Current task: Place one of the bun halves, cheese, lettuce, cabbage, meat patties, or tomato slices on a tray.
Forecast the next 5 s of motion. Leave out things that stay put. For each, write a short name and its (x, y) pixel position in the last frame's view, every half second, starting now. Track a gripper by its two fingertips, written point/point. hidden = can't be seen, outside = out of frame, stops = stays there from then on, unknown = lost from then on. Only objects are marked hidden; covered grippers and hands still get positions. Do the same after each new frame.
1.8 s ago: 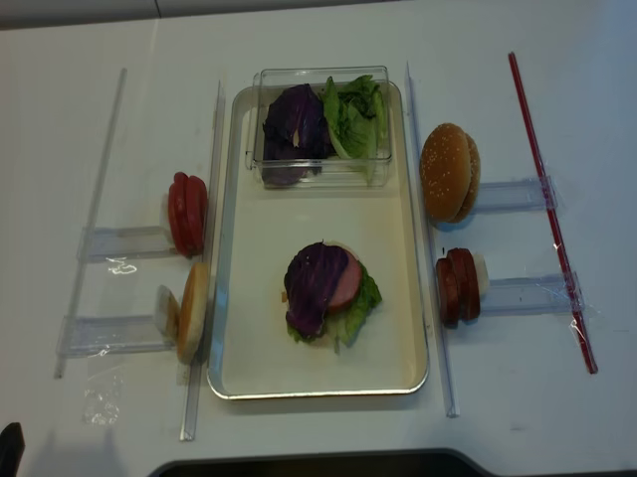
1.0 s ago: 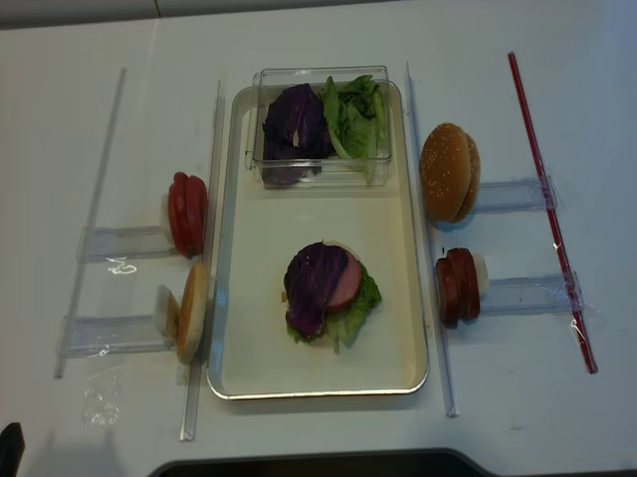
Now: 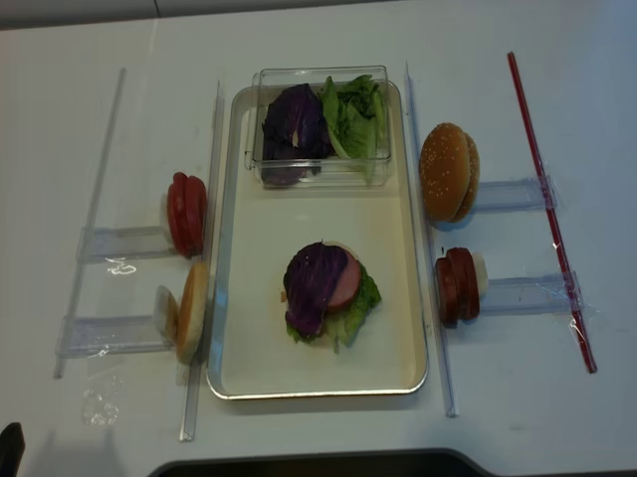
right gripper: outside outside outside (482, 40)/(533, 52) (449, 109)/(498, 117) (434, 149)/(480, 150) (436, 158)/(473, 157) (439, 161)/(469, 160) (435, 168)/(464, 164) stops

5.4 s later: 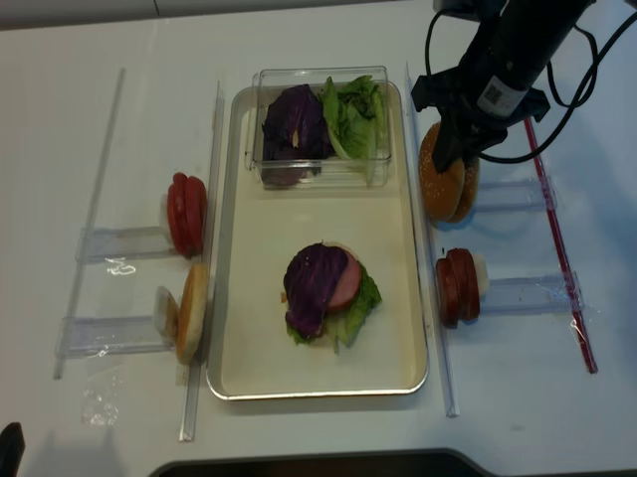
sesame bun top: (442, 172) (443, 164) (446, 145) (451, 133) (456, 128) (457, 189) (417, 255) (383, 231) (350, 211) (320, 232) (320, 250)
right gripper: (439, 170)/(463, 164) (441, 162)/(464, 157) (444, 144)/(469, 139) (449, 134)/(473, 129) (454, 130)/(476, 126) (455, 190)/(474, 191) (419, 256)/(438, 257) (389, 226)/(408, 233) (359, 200)/(376, 212) (326, 218)/(343, 232) (326, 236)/(341, 248)

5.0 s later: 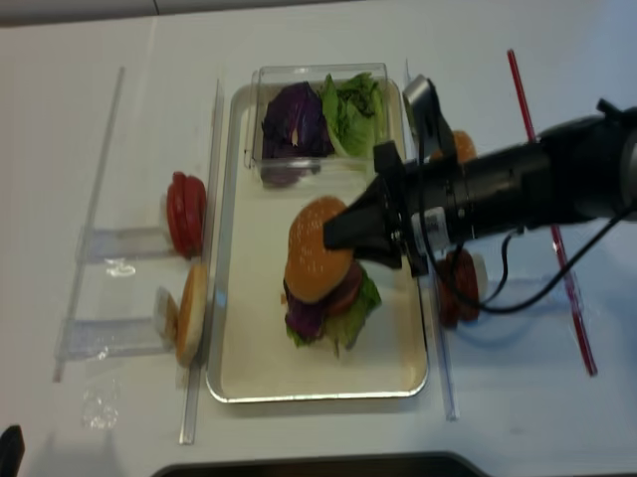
sesame bun top: (320, 249) (322, 259) (325, 268) (327, 270) (328, 272) (330, 274) stops
reddish-brown meat patties: (458, 287) (458, 287) (458, 287) (458, 287) (458, 287) (459, 286) (459, 286) (463, 284) (473, 281) stops
right gripper: (325, 236)/(341, 247) (327, 245)/(342, 257) (329, 256)/(344, 267) (329, 256)/(348, 270) (329, 254)/(352, 272) (329, 253)/(355, 274) (330, 251)/(358, 275) (336, 246)/(364, 272) (350, 234)/(373, 262) (359, 225)/(378, 254) (361, 220)/(379, 250)

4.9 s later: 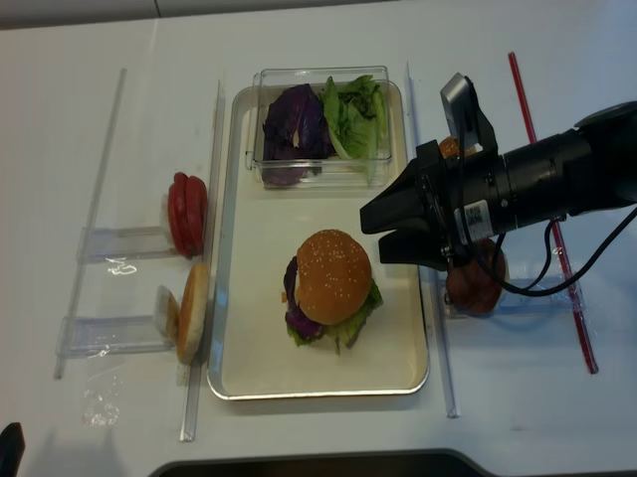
reddish-brown meat patties: (476, 276) (471, 277) (467, 278) (462, 278) (459, 278) stops
right gripper: (362, 220)/(380, 249) (355, 224)/(374, 253) (349, 228)/(368, 257) (342, 232)/(362, 260) (340, 208)/(360, 237) (338, 183)/(358, 213) (345, 145)/(372, 167) (386, 141)/(420, 149) (462, 121)/(480, 146) outside outside

